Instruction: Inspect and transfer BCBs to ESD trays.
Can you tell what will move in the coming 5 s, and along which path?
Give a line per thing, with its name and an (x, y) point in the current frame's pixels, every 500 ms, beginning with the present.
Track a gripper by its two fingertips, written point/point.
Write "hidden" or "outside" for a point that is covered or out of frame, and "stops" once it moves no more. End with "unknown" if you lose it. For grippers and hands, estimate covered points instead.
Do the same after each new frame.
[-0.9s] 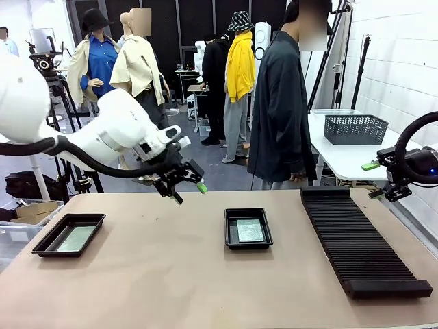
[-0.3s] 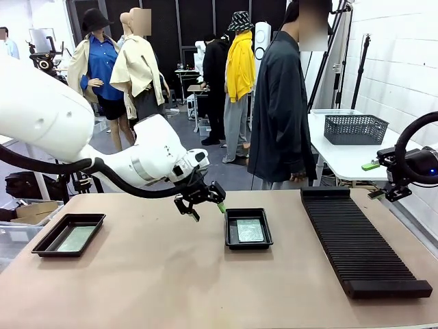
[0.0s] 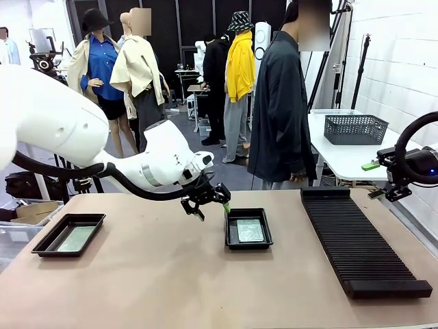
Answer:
black tray with silver insert: (248, 228) (248, 228) (248, 228) (247, 229) (246, 230) (246, 230) (232, 228) (205, 231) (177, 232) (156, 231) (140, 232)
robot's left gripper: (229, 210)/(205, 218) (238, 214)/(215, 222) (241, 220)/(219, 227) (238, 226)/(227, 229) (230, 229)/(229, 230) (231, 229)/(230, 229) (220, 225)/(220, 226) (189, 229)/(188, 229) (161, 230)/(160, 230) (137, 227)/(136, 227) (120, 227)/(119, 228)

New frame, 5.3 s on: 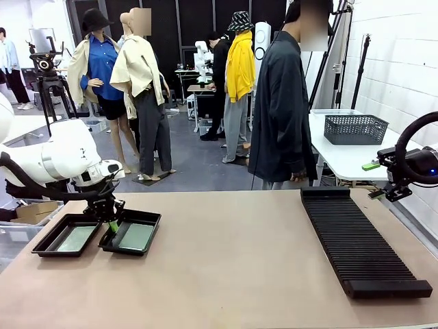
robot's left gripper: (115, 230)/(114, 231) (115, 233)/(112, 233) (121, 223)/(105, 226) (125, 218)/(99, 223) (125, 218)/(99, 223) (125, 218)/(99, 223) (125, 218)/(99, 223) (119, 202)/(96, 214) (94, 171)/(83, 195) (76, 169)/(70, 195) (73, 168)/(69, 194)

